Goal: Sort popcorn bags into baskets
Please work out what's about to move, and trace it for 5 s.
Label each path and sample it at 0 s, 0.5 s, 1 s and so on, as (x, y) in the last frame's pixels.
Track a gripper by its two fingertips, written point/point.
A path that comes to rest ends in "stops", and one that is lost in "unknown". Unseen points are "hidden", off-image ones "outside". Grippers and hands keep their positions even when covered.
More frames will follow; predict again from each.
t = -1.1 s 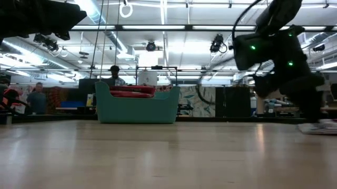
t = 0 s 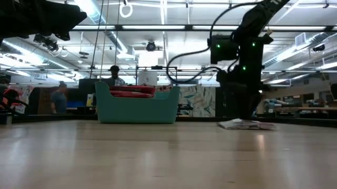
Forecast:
red and white popcorn bag: (246, 124) (242, 125) (242, 125) (242, 125) (242, 125) (241, 125) (239, 124) (224, 113) (181, 70) (157, 45) (157, 74)
robot's right gripper: (244, 119)/(247, 118) (240, 121)/(247, 121) (238, 111)/(243, 110) (238, 111)/(241, 111) (233, 110)/(240, 111) (235, 120)/(244, 122) (239, 125)/(242, 125) (224, 114)/(224, 114) (183, 60)/(183, 60) (163, 37)/(163, 37) (156, 65)/(157, 65)

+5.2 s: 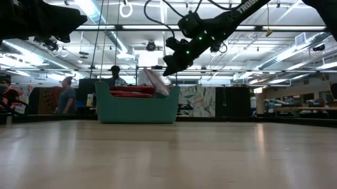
red and white popcorn bag: (157, 85) (156, 89) (155, 93) stops
robot's left gripper: (87, 18)/(82, 12) (87, 18)/(82, 12) (87, 18)/(82, 12) (87, 17)/(81, 10) (87, 15)/(81, 10) (85, 5)/(80, 1) stops
robot's right gripper: (162, 74)/(162, 74) (186, 68)/(187, 68) (218, 77)/(220, 77) (233, 68)/(234, 71) (244, 58)/(245, 61) (252, 68)/(252, 72) (252, 73)/(253, 77) stops

